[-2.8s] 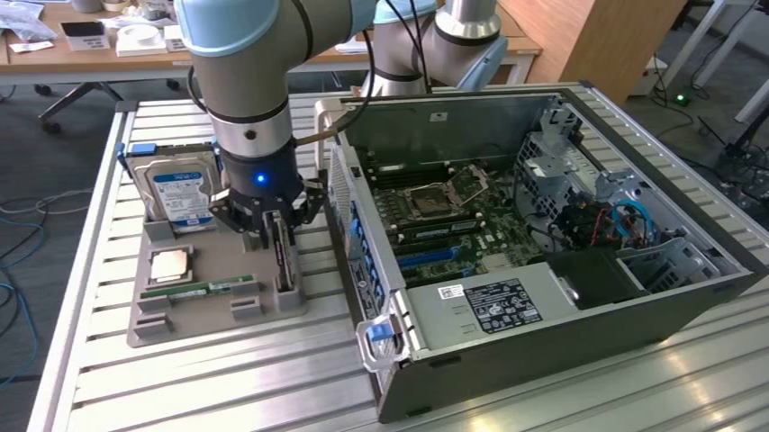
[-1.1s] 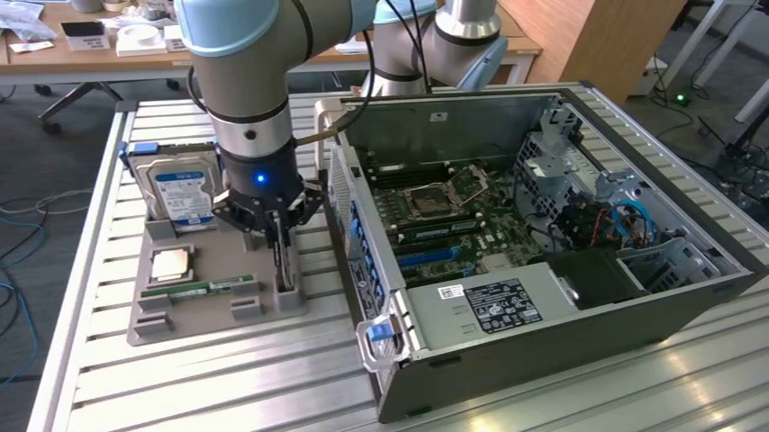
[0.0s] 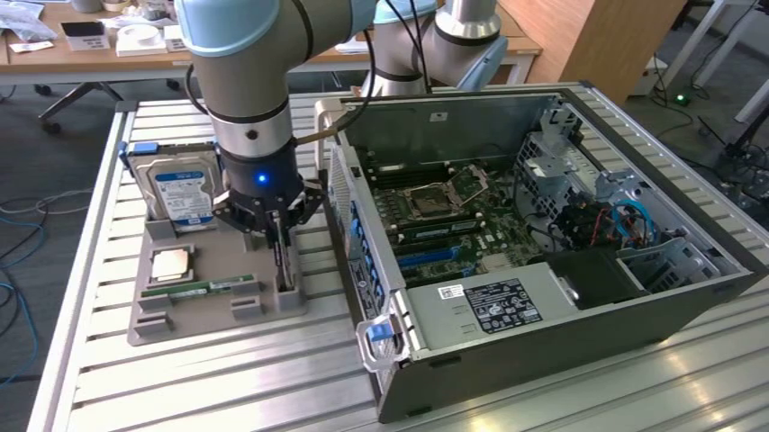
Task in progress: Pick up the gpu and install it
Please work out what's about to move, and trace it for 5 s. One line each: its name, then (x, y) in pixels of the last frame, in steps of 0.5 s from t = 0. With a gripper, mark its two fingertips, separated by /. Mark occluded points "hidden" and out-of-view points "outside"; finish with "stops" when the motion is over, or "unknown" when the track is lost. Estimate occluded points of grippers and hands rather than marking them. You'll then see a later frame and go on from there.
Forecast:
graphics card: (281, 248) (281, 248) (281, 247) (280, 245) (280, 243) (279, 239) (278, 235) (278, 232) (277, 227) (276, 221) (275, 216)
gripper: (286, 238)/(274, 240) (286, 238)/(274, 240) (286, 237)/(273, 239) (285, 235)/(273, 237) (285, 233)/(273, 234) (285, 228)/(272, 230) (284, 224)/(271, 226) (284, 220)/(271, 222) (283, 215)/(270, 216) (282, 208)/(269, 210) (281, 202)/(268, 203)

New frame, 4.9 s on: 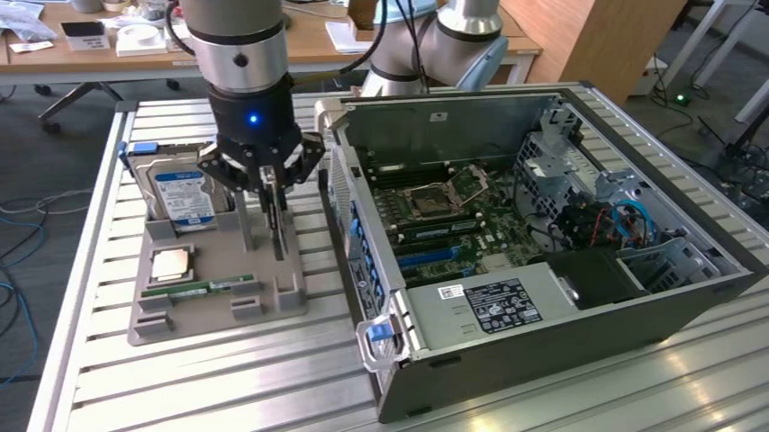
graphics card: (275, 217) (274, 212) (274, 207) (273, 201) (272, 196) (272, 190) (271, 184) (270, 179) (269, 173) (268, 168) (268, 161)
gripper: (282, 203)/(268, 205) (281, 197)/(267, 198) (280, 192)/(266, 194) (279, 187)/(265, 188) (279, 181)/(264, 183) (278, 174)/(263, 176) (277, 168)/(262, 170) (277, 162)/(261, 164) (276, 156)/(260, 157) (275, 150)/(259, 152) (274, 144)/(259, 146)

